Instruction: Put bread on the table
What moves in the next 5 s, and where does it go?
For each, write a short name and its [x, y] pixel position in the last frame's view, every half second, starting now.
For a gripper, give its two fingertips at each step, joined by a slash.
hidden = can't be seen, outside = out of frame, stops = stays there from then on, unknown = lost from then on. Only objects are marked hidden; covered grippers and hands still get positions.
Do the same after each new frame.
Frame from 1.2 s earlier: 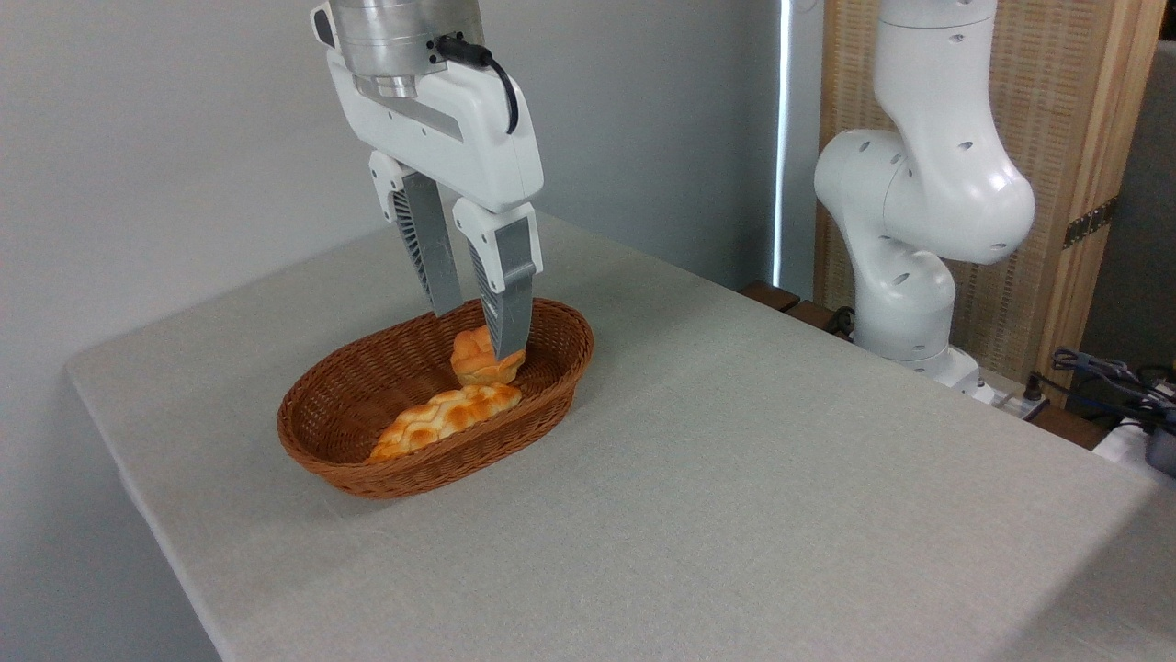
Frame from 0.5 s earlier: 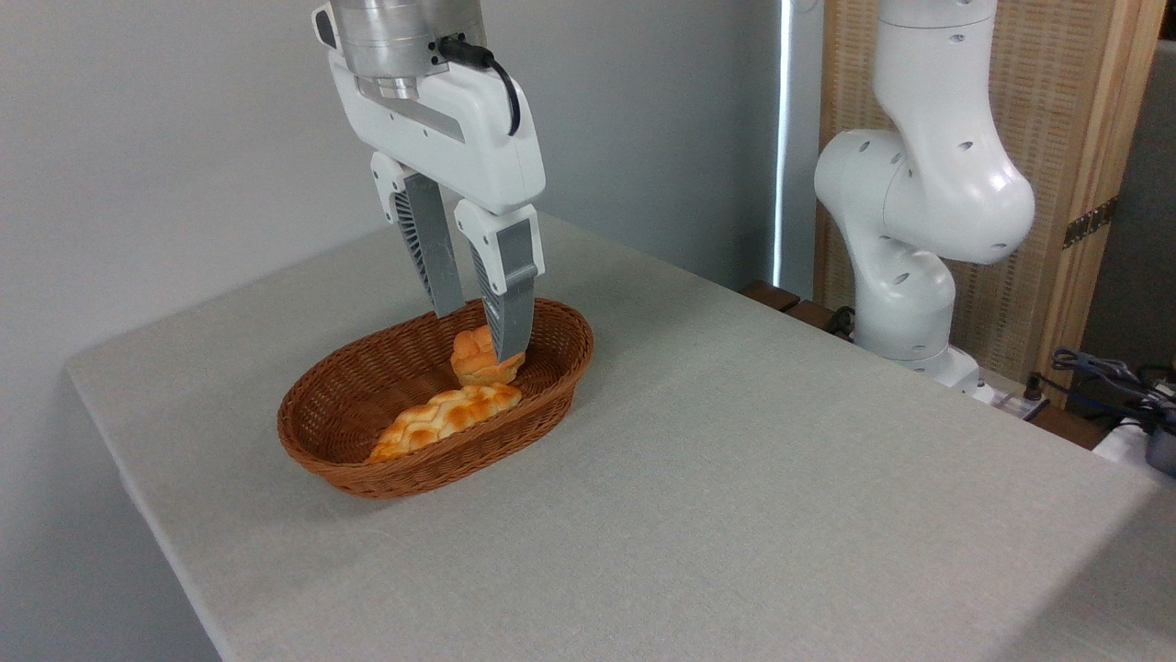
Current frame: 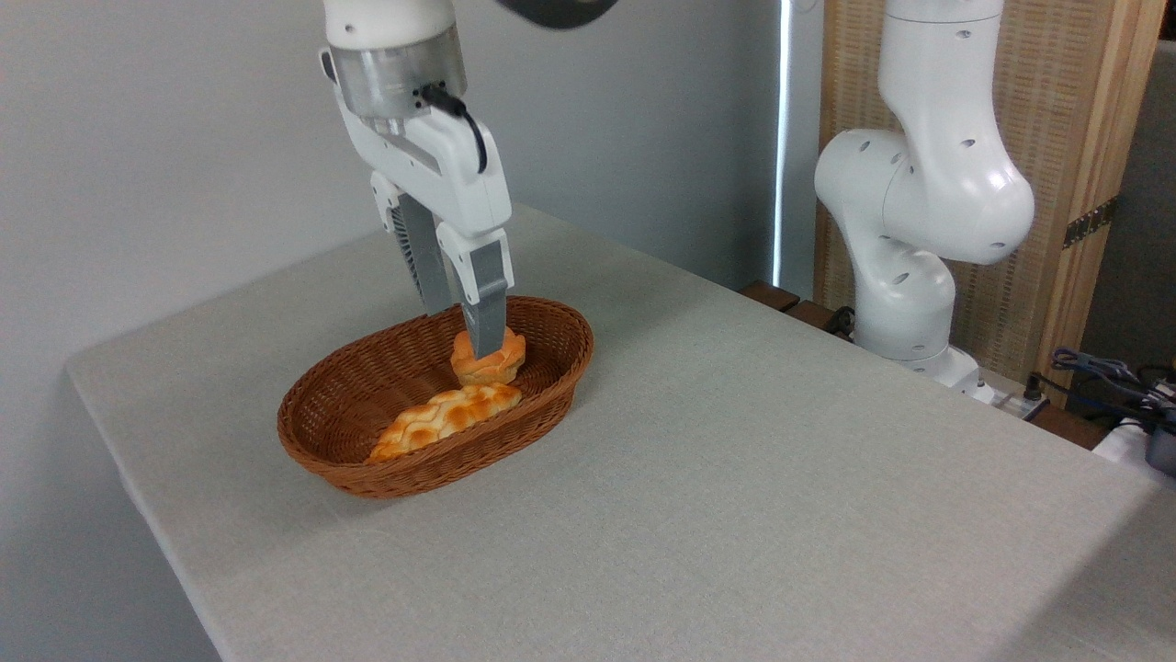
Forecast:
round orange bread roll: [487, 359] [487, 359] [487, 359] [487, 359] [482, 357] [460, 346] [452, 394] [460, 488] [458, 524] [452, 556] [432, 576]
robot gripper: [437, 311]/[487, 355] [452, 318]/[495, 357] [460, 335]/[500, 373] [465, 350]/[497, 381] [465, 353]/[489, 377] [439, 341]/[465, 367] [429, 388]/[456, 416] [436, 475]/[463, 508] [427, 495]/[457, 531] [420, 503]/[452, 545] [415, 463]/[454, 519]

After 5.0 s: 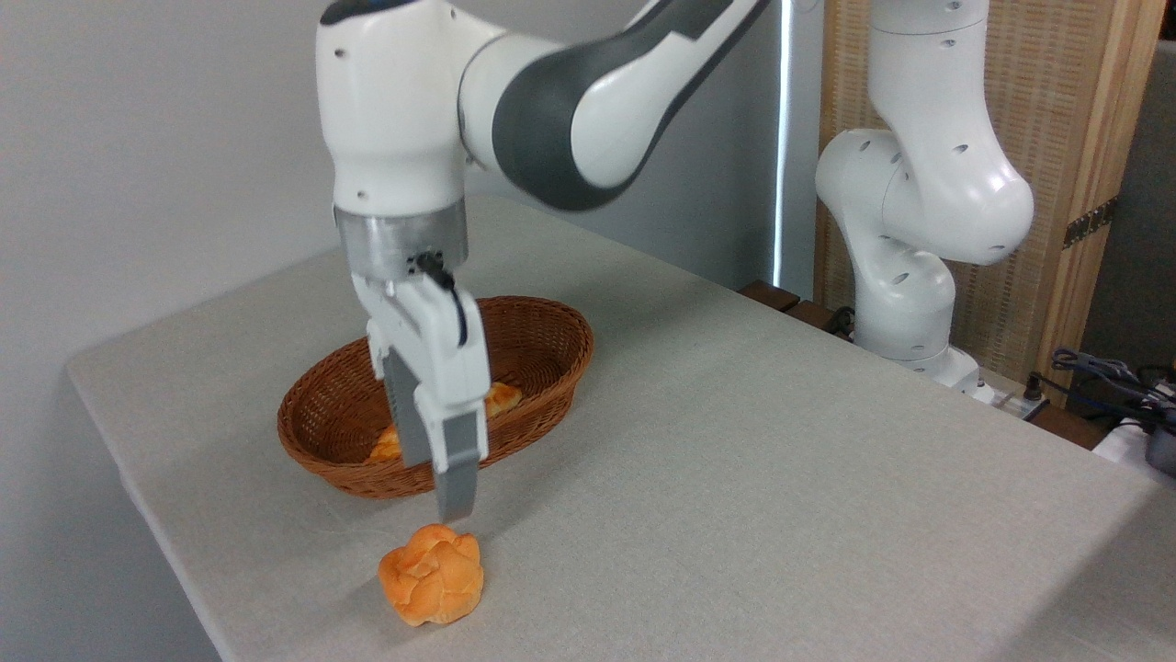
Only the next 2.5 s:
robot gripper: [415, 463]/[454, 519] [426, 328]/[485, 373] [417, 314]/[480, 360] [423, 320]/[487, 366] [429, 323]/[492, 369] [434, 327]/[497, 373]

